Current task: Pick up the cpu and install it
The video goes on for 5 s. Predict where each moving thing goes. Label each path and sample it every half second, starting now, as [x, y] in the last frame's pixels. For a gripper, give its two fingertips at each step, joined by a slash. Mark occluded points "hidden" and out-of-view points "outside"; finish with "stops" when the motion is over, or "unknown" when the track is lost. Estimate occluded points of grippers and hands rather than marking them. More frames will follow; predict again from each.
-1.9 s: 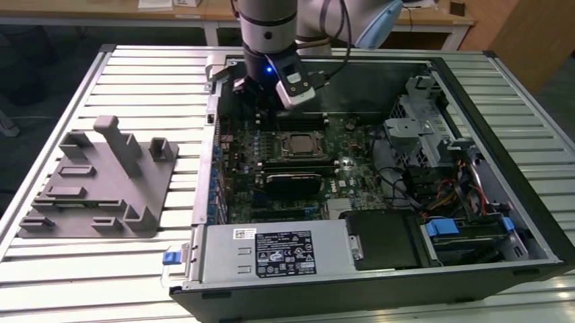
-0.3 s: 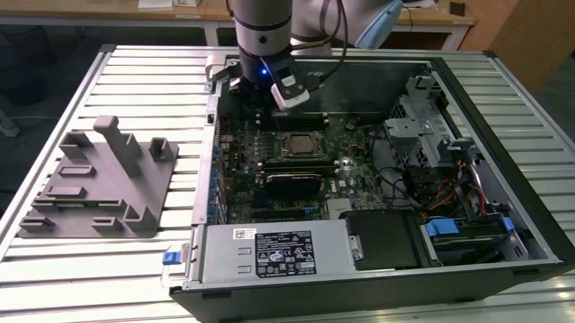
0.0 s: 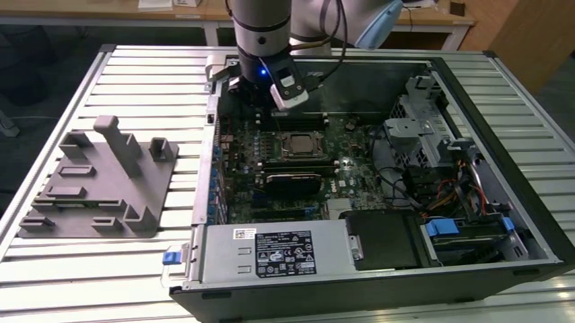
metal CPU socket lever: [272, 123] [274, 122] [278, 122] [284, 121] [293, 124] stops
gripper: [267, 116]/[267, 116] [267, 114]/[267, 114] [269, 114]/[269, 114] [276, 114]/[276, 114] [285, 114]/[285, 114] [288, 114]/[288, 114] [289, 114]/[289, 114] [290, 116]/[290, 116] [294, 118]/[294, 118] [298, 119]/[298, 119] [302, 120]/[302, 120]

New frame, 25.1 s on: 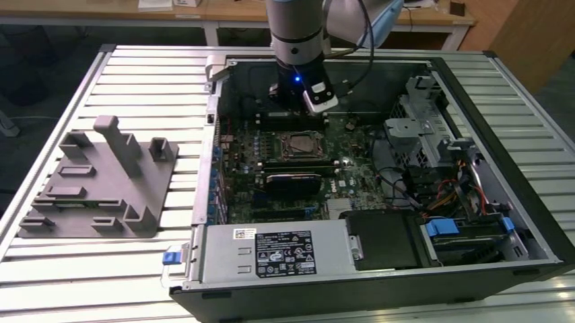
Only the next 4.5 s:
gripper: [305, 121]/[304, 121] [306, 126]/[305, 126] [308, 130]/[307, 130] [308, 134]/[308, 134] stops

